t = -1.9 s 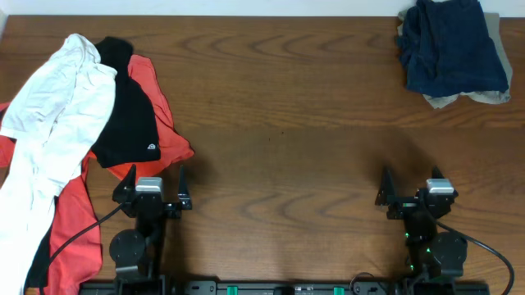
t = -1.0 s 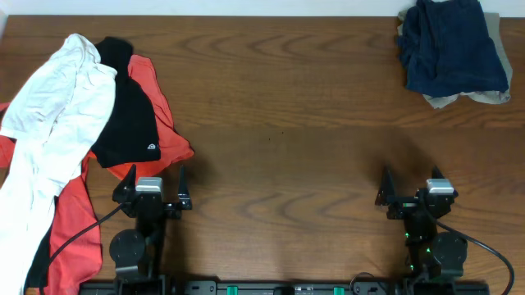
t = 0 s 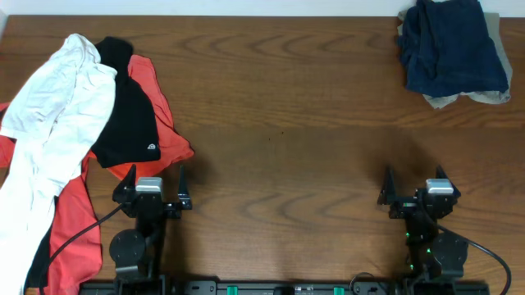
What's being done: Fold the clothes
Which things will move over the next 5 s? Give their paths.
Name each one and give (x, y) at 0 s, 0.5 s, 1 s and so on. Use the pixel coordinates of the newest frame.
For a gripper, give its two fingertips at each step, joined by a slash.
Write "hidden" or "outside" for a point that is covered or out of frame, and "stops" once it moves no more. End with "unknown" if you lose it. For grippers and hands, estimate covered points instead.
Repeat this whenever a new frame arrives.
left gripper: (134, 165)/(182, 165) (125, 157)/(182, 160) (111, 115)/(174, 118) (78, 54)/(140, 53) (25, 65)/(68, 53) (7, 103)/(39, 86) (13, 121)/(42, 109) (13, 113)/(30, 106) (10, 90)/(16, 87) (86, 34)/(115, 31) (59, 73)/(93, 64)
right gripper: (389, 166)/(439, 165) (387, 162)/(439, 160) (390, 150)/(446, 146) (395, 109)/(453, 100) (381, 76)/(431, 57) (371, 86)/(411, 61) (371, 89)/(409, 64) (372, 90)/(409, 64) (372, 90)/(409, 65) (372, 82)/(412, 60) (371, 85)/(410, 61)

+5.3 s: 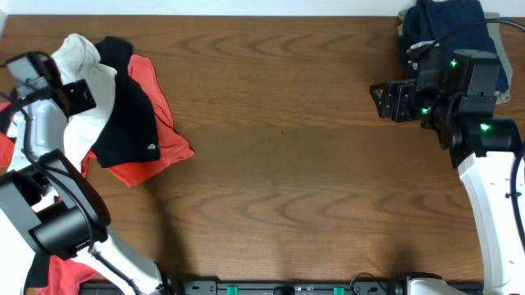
white t-shirt: (52, 139) (52, 139) (52, 139) (58, 141) (73, 148) (89, 154) (174, 146) (277, 147) (307, 147) (338, 146) (337, 153)
left gripper: (43, 97)/(80, 84) (31, 112)/(66, 97) (35, 115)/(54, 107) (49, 106)/(55, 103) (82, 72)/(88, 69) (115, 38)/(121, 36) (266, 80)/(271, 83) (390, 122)/(393, 127) (359, 82)/(364, 86) (328, 43)/(334, 46) (327, 66)/(342, 78)
right gripper: (371, 87)/(409, 62) (371, 87)/(409, 62) (371, 88)/(409, 63) (373, 87)/(412, 62) (380, 82)/(421, 60) (387, 78)/(431, 58) (438, 80)/(489, 63) (465, 87)/(517, 75) (452, 94)/(503, 77) (438, 101)/(489, 78) (442, 101)/(493, 79)

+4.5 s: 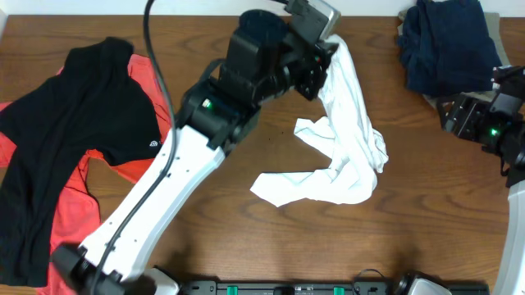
white t-shirt: (338, 146) (337, 153) (336, 157) (336, 157) (336, 157) (336, 157) (336, 157) (336, 157) (336, 157) (336, 157) (332, 155)
left gripper: (328, 43)/(334, 46) (327, 66)/(342, 78) (301, 97)/(320, 116) (261, 132)/(277, 154) (257, 152)/(270, 172) (255, 162)/(267, 182) (256, 165)/(266, 180) (258, 166)/(265, 176) (268, 166)/(276, 177) (283, 166)/(294, 182) (284, 161)/(288, 166)
right gripper: (438, 101)/(489, 78) (442, 101)/(493, 79) (445, 101)/(495, 79) (444, 102)/(495, 80) (441, 106)/(493, 83) (439, 108)/(491, 84) (437, 109)/(489, 85) (435, 111)/(487, 86) stops

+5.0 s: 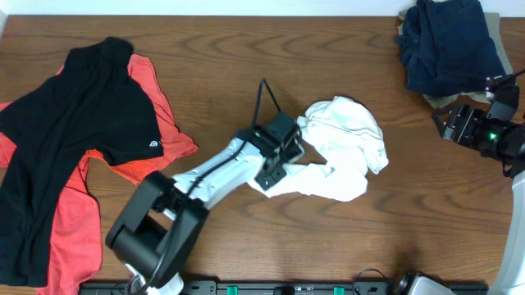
white t-shirt: (332, 155) (306, 122) (288, 96) (287, 87) (286, 92) (271, 100) (257, 103) (253, 106) (246, 108) (244, 107) (242, 107)
left gripper: (284, 161)/(288, 166) (277, 75)/(282, 79) (281, 14)/(287, 16) (299, 0)/(305, 0) (307, 0)/(313, 0) outside outside outside outside outside outside
right gripper: (433, 113)/(484, 88) (391, 104)/(436, 75) (357, 98)/(398, 65) (330, 99)/(365, 64) (303, 109)/(325, 73) (293, 115)/(310, 80) (285, 114)/(306, 82) (291, 135)/(305, 101) (304, 151)/(314, 117) (307, 150)/(313, 127) (311, 144)/(314, 137)

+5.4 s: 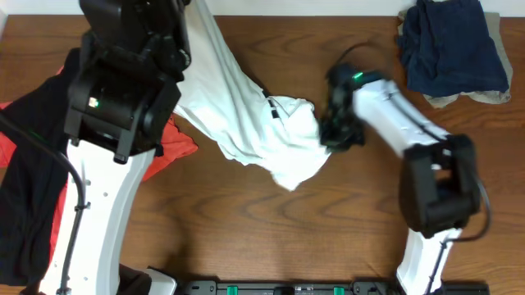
white t-shirt: (240, 108) (277, 96) (309, 108) (312, 124) (306, 130) stops
left gripper: outside outside (143, 25)/(149, 26) (149, 31)/(166, 34) (158, 43)/(194, 46) (165, 73)/(214, 78) (211, 133)/(246, 143) (220, 159)/(251, 171) (234, 165)/(255, 176) (243, 164)/(255, 173) (229, 136)/(238, 142)
right gripper: (321, 142)/(322, 136) (433, 102)/(434, 96) (495, 99)/(496, 94) (483, 100)/(484, 94) (447, 97)/(448, 92) (432, 93)/(434, 88) stops

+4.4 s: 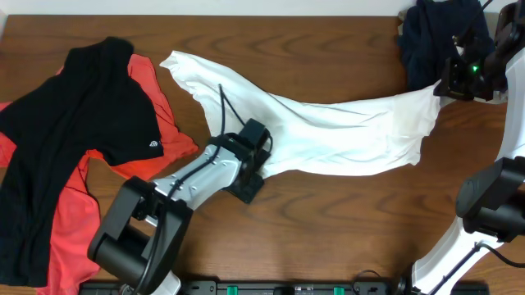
white t-shirt: (301, 132) (303, 132) (306, 131) (293, 104) (280, 94) (273, 117) (269, 127) (267, 134) stops
left gripper: (245, 170)/(258, 179) (231, 142)/(241, 148) (218, 114)/(224, 117) (150, 50)/(156, 51) (110, 19)/(116, 19) (130, 51)/(136, 51) (134, 53)/(141, 53) stops
right gripper: (434, 93)/(436, 88) (431, 92)/(433, 87) (429, 90)/(430, 86) (462, 73)/(464, 67) (466, 71)/(468, 65) (414, 99)/(416, 93) (381, 136)/(385, 111) (342, 167)/(347, 128) (307, 184)/(313, 147) (303, 208)/(312, 176) (314, 206)/(318, 194)

